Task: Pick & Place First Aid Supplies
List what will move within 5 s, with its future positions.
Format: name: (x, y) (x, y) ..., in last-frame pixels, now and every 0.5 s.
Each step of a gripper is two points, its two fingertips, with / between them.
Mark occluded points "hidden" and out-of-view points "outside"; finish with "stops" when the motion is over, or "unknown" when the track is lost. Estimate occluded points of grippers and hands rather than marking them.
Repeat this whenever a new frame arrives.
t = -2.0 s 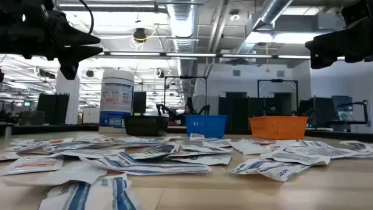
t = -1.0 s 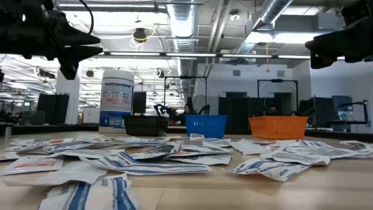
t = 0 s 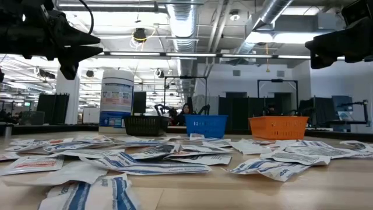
left gripper: (101, 40)/(104, 50) (101, 40)/(104, 50) (101, 40)/(104, 50) (101, 40)/(104, 50) (95, 30)/(102, 42) (96, 9)/(102, 19) (122, 34)/(126, 42) (101, 82)/(103, 89) (100, 116)/(101, 120) (101, 127)/(100, 132) (99, 131)/(97, 135)
right gripper: (313, 38)/(304, 44) (313, 38)/(304, 44) (313, 38)/(304, 44) (313, 38)/(304, 44) (313, 38)/(304, 44) (311, 32)/(304, 40) (307, 21)/(299, 29) (304, 21)/(291, 35) (303, 20)/(290, 35) stops

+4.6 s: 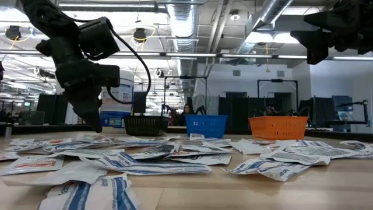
small white and orange sachet: (93, 139) (93, 139) (93, 140) (97, 138) (117, 130) (155, 93) (166, 69) (166, 64) (166, 65) (175, 82) (212, 91)
left gripper: (101, 129)/(99, 133) (99, 132)/(96, 135) (96, 135)/(93, 138) (97, 135)/(95, 137) (118, 122)/(116, 124) (154, 85)/(153, 88) (163, 62)/(163, 64) (165, 55)/(164, 59) stops
right gripper: (303, 18)/(290, 33) (303, 18)/(290, 33) (303, 18)/(290, 33) (303, 17)/(290, 32) (303, 10)/(290, 26) (288, 16)/(279, 30) (226, 51)/(228, 62) (176, 56)/(182, 67) (169, 60)/(174, 66) (177, 77)/(180, 80) (213, 85)/(215, 88)

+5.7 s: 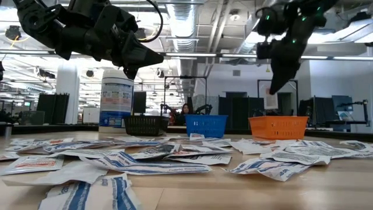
small white and orange sachet: (271, 99) (276, 118) hidden hidden hidden hidden hidden hidden hidden hidden hidden
left gripper: (164, 57)/(163, 61) (164, 57)/(163, 61) (164, 57)/(163, 61) (164, 57)/(163, 61) (163, 58)/(162, 63) (160, 73)/(158, 77) (146, 98)/(143, 102) (132, 122)/(129, 126) (127, 132)/(124, 136) (129, 130)/(126, 134) (131, 128)/(128, 133)
right gripper: (270, 92)/(272, 94) (278, 115)/(281, 116) (277, 110)/(280, 111) (273, 103)/(276, 104) (254, 87)/(256, 89) (227, 85)/(229, 89) (217, 89)/(220, 94) (208, 94)/(211, 99) (204, 96)/(206, 101) stops

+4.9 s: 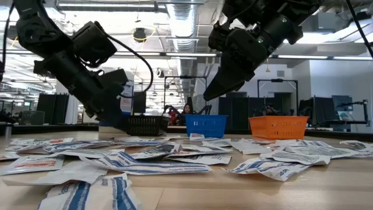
small white printed sachet: (133, 139) (134, 139) (135, 139) (135, 139) (135, 139) (139, 138) (134, 136) (138, 122) (155, 98) (164, 97) (173, 95)
left gripper: (131, 128)/(128, 133) (131, 127)/(129, 132) (132, 126)/(129, 130) (134, 125)/(131, 129) (136, 123)/(133, 128) (139, 132)/(135, 136) (137, 131)/(134, 134) (147, 114)/(145, 117) (163, 86)/(161, 90) (166, 82)/(164, 86) (169, 77)/(168, 82)
right gripper: (203, 96)/(206, 101) (202, 95)/(205, 100) (201, 94)/(204, 99) (198, 90)/(200, 96) (194, 86)/(197, 92) (194, 86)/(197, 92) (194, 86)/(197, 92) (191, 88)/(194, 94) (178, 98)/(180, 101) (179, 94)/(181, 98) (180, 91)/(183, 95)

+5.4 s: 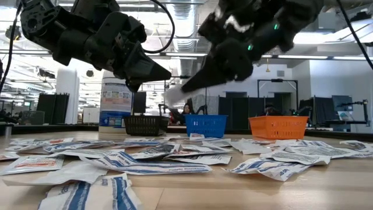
small white printed sachet: (180, 94) (242, 78) (269, 106) hidden hidden hidden hidden hidden hidden hidden hidden
small white and red sachet: (198, 137) (198, 137) (198, 137) (198, 137) (198, 137) (198, 137) (198, 137) (198, 137) (198, 138) (203, 141) (206, 142)
right gripper: (181, 88)/(184, 92) (241, 74)/(244, 77) (267, 104)/(270, 105) (274, 121)/(279, 122) (272, 110)/(277, 112) (262, 88)/(266, 91) (230, 98)/(236, 101) (192, 119)/(202, 123) (191, 133)/(200, 136) (199, 138)/(207, 141) (201, 119)/(206, 123)

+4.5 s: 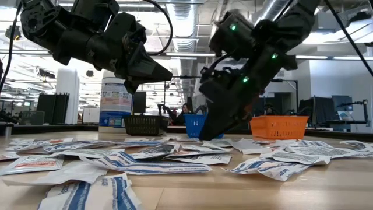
small white and red sachet: (203, 141) (206, 142) (206, 143) (207, 142) (209, 141) (209, 141) (210, 141) (230, 126) (264, 102) hidden hidden
right gripper: (199, 138)/(207, 141) (201, 119)/(206, 123) (206, 140)/(212, 143) (207, 139)/(212, 142) (210, 135)/(214, 138) (209, 137)/(216, 140) (211, 140)/(218, 142) (233, 124)/(237, 126) (266, 99)/(269, 101) (272, 117)/(276, 118) (269, 124)/(276, 125)

